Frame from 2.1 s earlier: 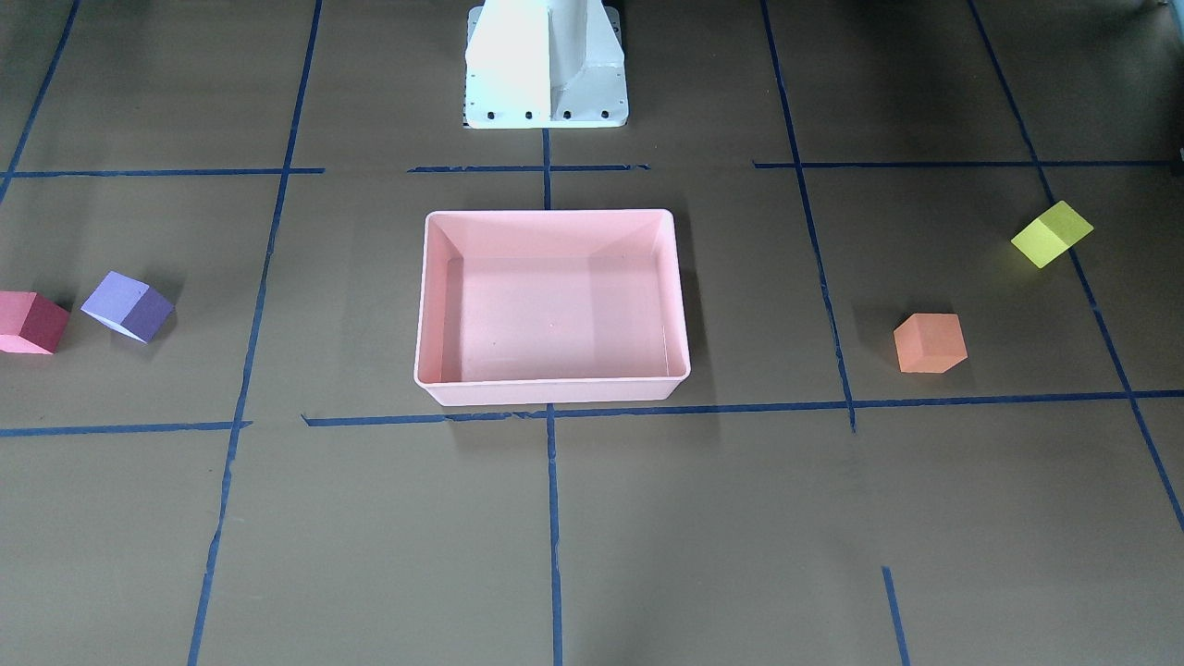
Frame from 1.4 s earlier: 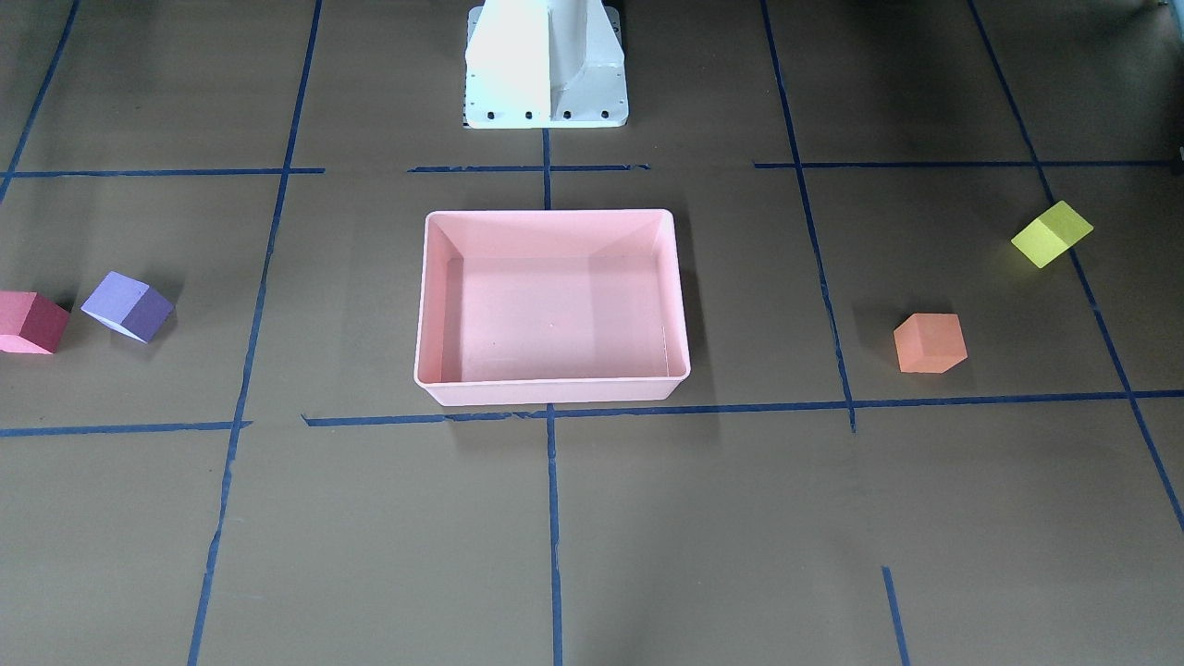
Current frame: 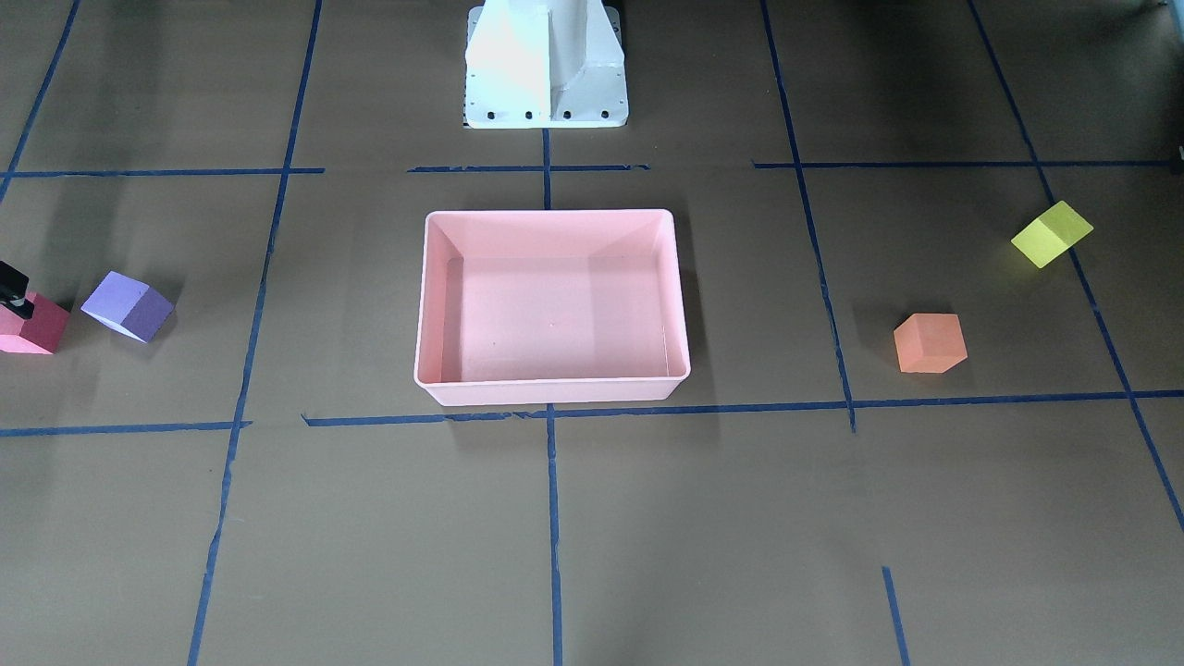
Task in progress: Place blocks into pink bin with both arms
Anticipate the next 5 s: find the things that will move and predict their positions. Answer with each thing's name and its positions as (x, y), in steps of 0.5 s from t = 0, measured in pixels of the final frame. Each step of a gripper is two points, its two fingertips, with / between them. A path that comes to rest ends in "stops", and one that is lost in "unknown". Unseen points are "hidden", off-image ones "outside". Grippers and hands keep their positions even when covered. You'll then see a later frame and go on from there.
red block: (30, 322) (28, 325) (27, 328) (26, 331) (37, 314) (48, 296) (229, 275) (354, 270) (404, 282) (453, 293) (464, 296)
robot's left gripper: outside/(1175, 171) outside/(1174, 171) outside/(1175, 171) outside/(1174, 171) outside/(1174, 171) outside/(1174, 171) outside/(1175, 171) outside/(1174, 171) outside/(1175, 174) outside/(1182, 221) (1157, 271)/(1082, 258)
robot's right gripper: (24, 314)/outside (41, 316)/outside (49, 328)/outside (47, 328)/outside (39, 303)/outside (140, 286)/(84, 296) (349, 263)/(298, 266) (475, 242)/(427, 239) (508, 242)/(443, 239) (468, 263)/(391, 265) (327, 300)/(241, 314)

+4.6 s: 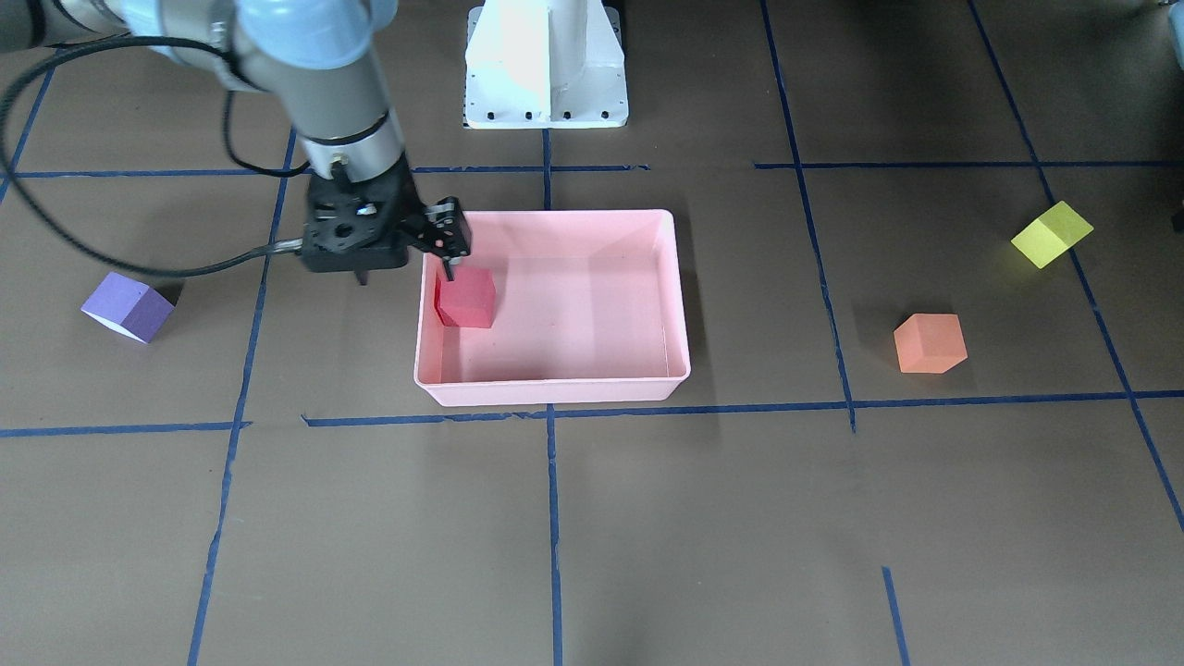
orange block: (929, 342) (929, 342) (929, 342) (927, 344) (919, 351) (912, 358) (845, 342) (726, 307) (639, 296) (592, 309) (592, 309)
robot's left gripper: outside/(1176, 229) (1119, 277)/(1048, 265) (1012, 313)/(948, 311) (969, 327)/(909, 329) (946, 336)/(888, 337) (916, 351)/(878, 350) (886, 356)/(846, 352) (758, 319)/(714, 318) (631, 270)/(581, 270) (623, 250)/(554, 248) (629, 251)/(560, 250)
robot's right gripper: (446, 271)/(367, 276) (281, 308)/(192, 325) (108, 311)/(13, 341) (79, 306)/outside (79, 305)/outside (79, 304)/outside (74, 300)/outside (58, 274)/outside (48, 256)/outside (93, 245)/(19, 282) (110, 254)/(36, 269)

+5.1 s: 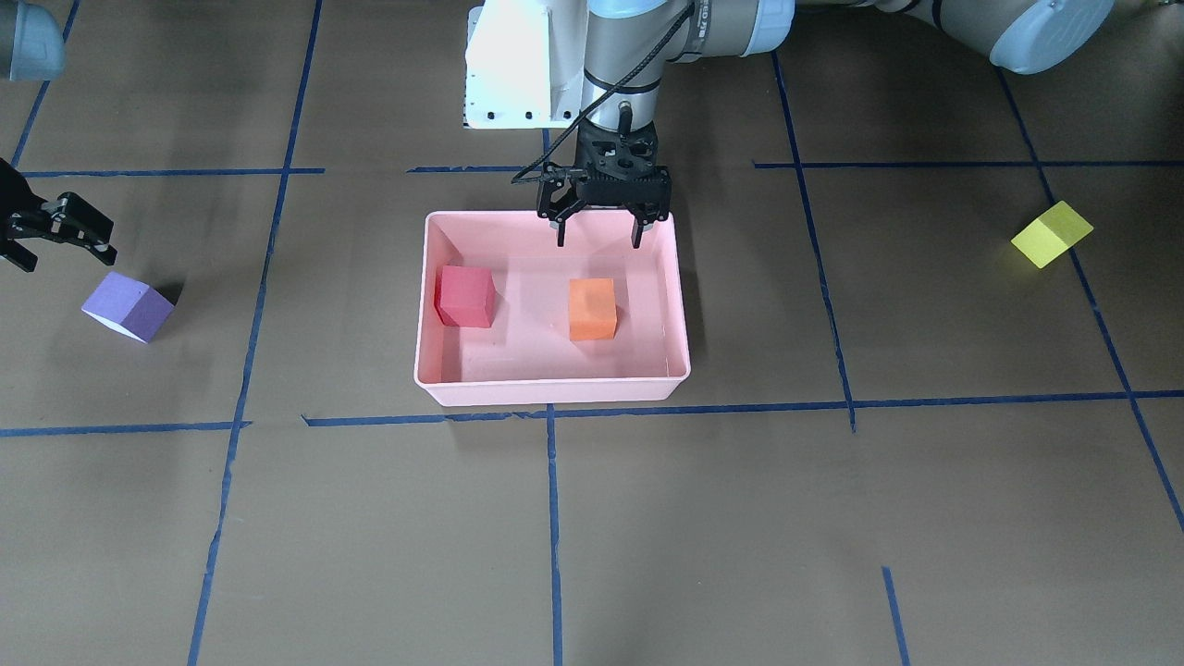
purple block: (128, 305) (128, 305) (128, 305) (128, 305) (129, 305) (132, 304) (135, 304) (260, 290) (398, 277) (482, 288) (509, 309)
robot's left gripper: (629, 251)/(560, 249) (627, 246)/(557, 244) (628, 246)/(558, 244) (628, 246)/(559, 244) (628, 246)/(558, 244) (628, 246)/(559, 244) (635, 246)/(566, 240) (724, 269)/(654, 253) (893, 305)/(820, 277) (1011, 302)/(937, 270) (1051, 279)/(980, 253)
robot's right gripper: (107, 259)/(33, 265) (112, 283)/(50, 261) (145, 288)/(84, 264) (150, 295)/(88, 271) (141, 309)/(85, 288) (140, 319)/(96, 304) (184, 308)/(140, 298) (299, 303)/(251, 297) (436, 276)/(388, 271) (536, 272)/(476, 262) (513, 277)/(440, 270)

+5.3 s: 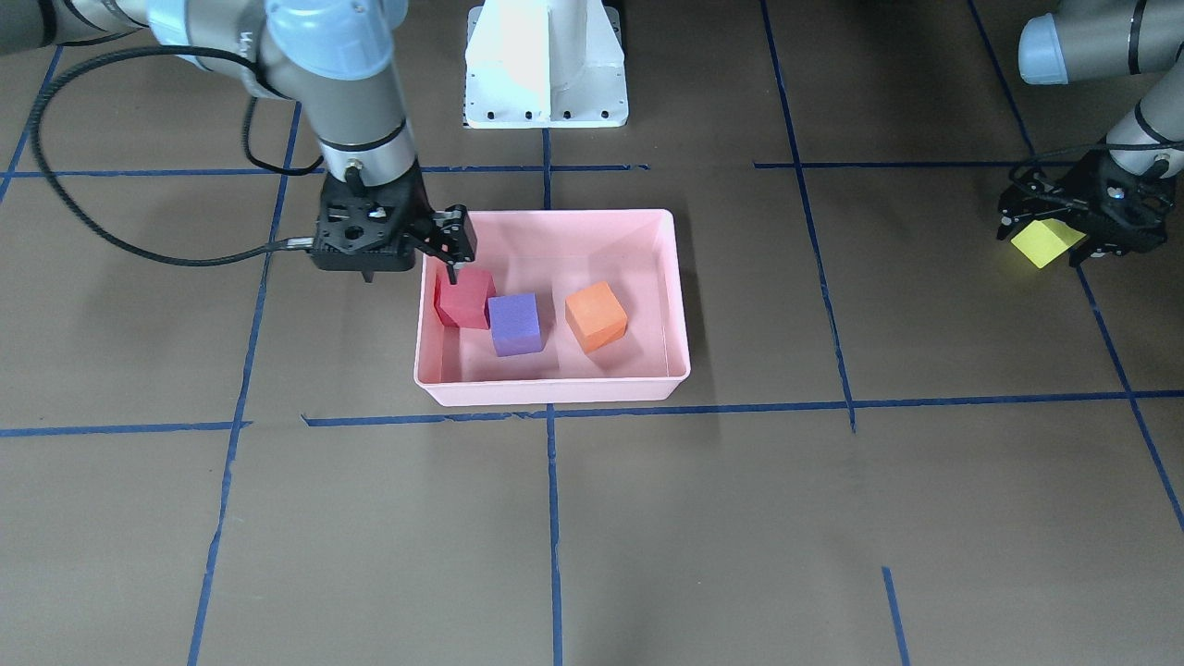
yellow block: (1051, 233) (1051, 233) (1051, 233) (1051, 233) (1051, 235) (1053, 238) (1051, 240) (1049, 242) (1055, 268) (1051, 295) (950, 282)
robot's left gripper: (1068, 265)/(1000, 241) (1085, 253)/(1025, 221) (1088, 237)/(1033, 202) (1090, 243)/(1037, 207) (1092, 246)/(1039, 211) (1091, 258)/(1039, 224) (1081, 259)/(1032, 226) (1070, 261)/(1024, 228) (1052, 275)/(1021, 252) (1073, 315)/(1034, 292) (1040, 323)/(994, 306)
robot's right gripper: (454, 276)/(378, 275) (425, 273)/(347, 274) (418, 273)/(341, 273) (413, 273)/(335, 273) (409, 274)/(331, 274) (404, 275)/(327, 274) (401, 275)/(324, 274) (399, 275)/(322, 274) (394, 267)/(316, 269) (333, 277)/(249, 285) (177, 289)/(84, 308)

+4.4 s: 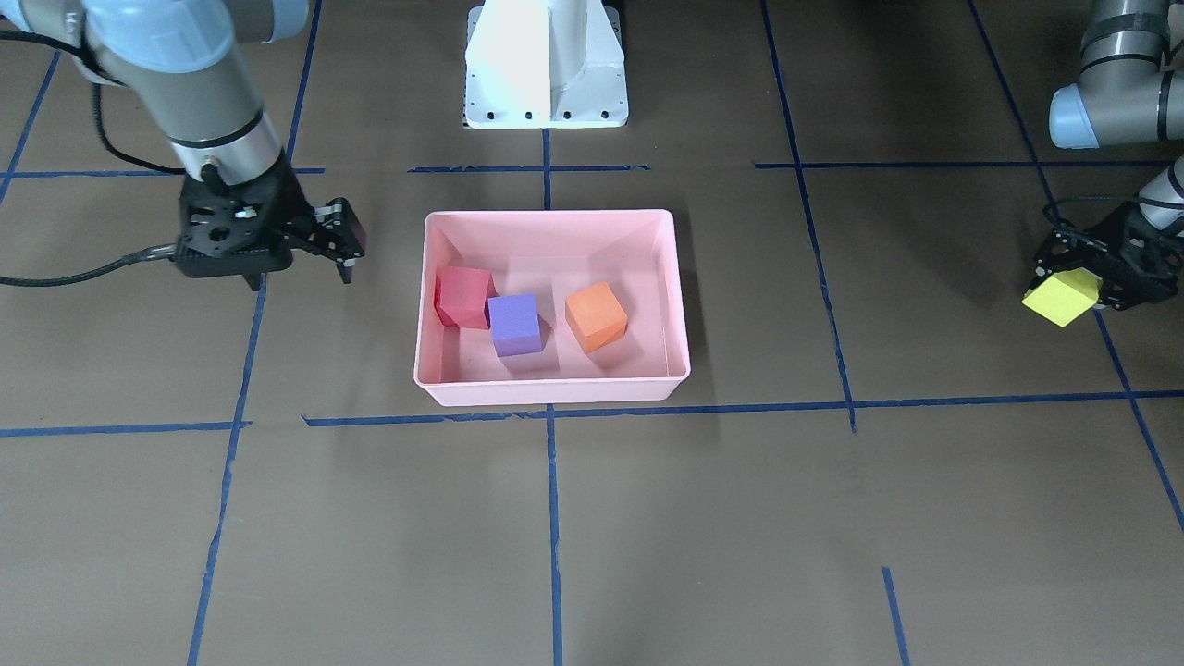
yellow block: (1062, 296) (962, 283) (862, 271) (681, 244) (589, 242) (564, 256) (544, 268) stops
robot's left gripper: (1071, 311)/(1033, 289) (1049, 324)/(1004, 306) (888, 281)/(841, 275) (677, 235)/(629, 240) (602, 220)/(537, 232) (673, 223)/(601, 225) (895, 275)/(816, 263) (1168, 257)/(1082, 242) outside stops
robot's right gripper: (344, 275)/(261, 282) (203, 289)/(111, 306) outside outside outside outside outside outside stops

